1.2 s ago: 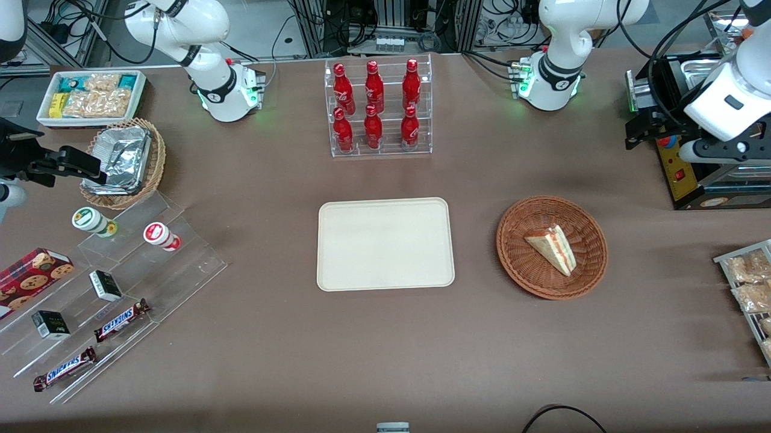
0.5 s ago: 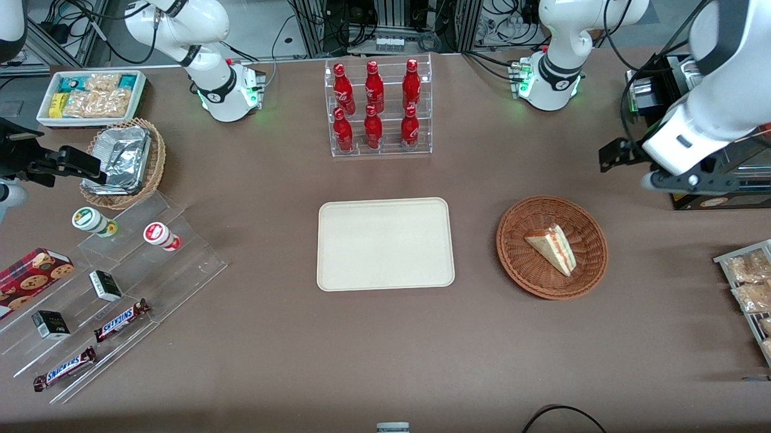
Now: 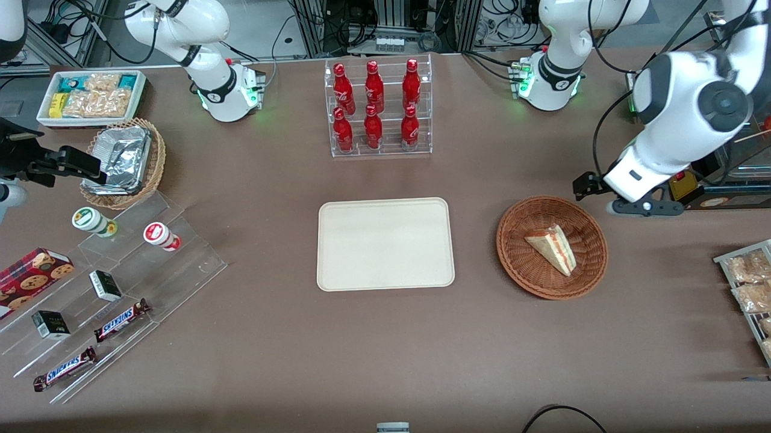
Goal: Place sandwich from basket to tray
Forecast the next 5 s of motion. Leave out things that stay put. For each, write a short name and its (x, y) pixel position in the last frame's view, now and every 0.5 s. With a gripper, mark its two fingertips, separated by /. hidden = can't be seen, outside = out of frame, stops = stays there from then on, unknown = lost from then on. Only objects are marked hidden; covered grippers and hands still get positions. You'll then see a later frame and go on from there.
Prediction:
triangular sandwich: (552, 249) (552, 249) (552, 249) (552, 249) (552, 249) (554, 247) (550, 247) (519, 253) (451, 257) (405, 249) (387, 244)
gripper: (579, 197)/(618, 199) (571, 213)/(604, 206) (567, 231)/(586, 208) (559, 236)/(577, 212) (547, 247)/(564, 224) (543, 248)/(556, 229) (557, 237)/(564, 229) (526, 241)/(531, 237) (449, 244)/(455, 241) (400, 232)/(406, 231) (385, 231)/(391, 230)

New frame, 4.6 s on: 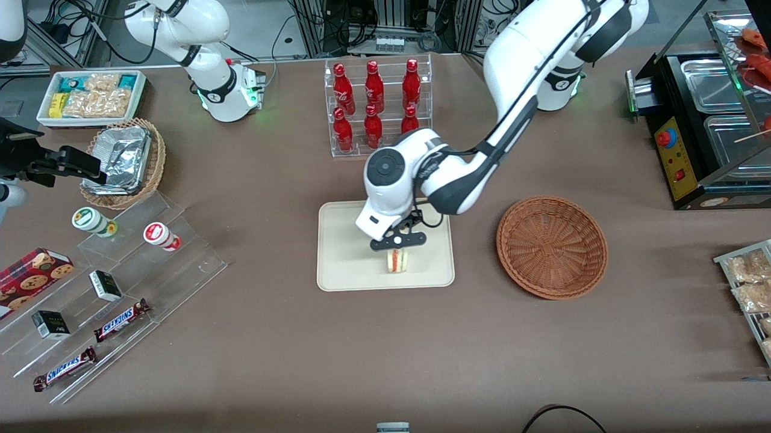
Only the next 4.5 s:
gripper: (395, 231)/(401, 230) (383, 231)/(388, 229) (378, 229)/(385, 228) (362, 233)/(389, 228) (365, 234)/(400, 226) (430, 257)/(467, 245) (488, 254)/(527, 245) (539, 228)/(582, 225) (619, 181)/(668, 185) unknown

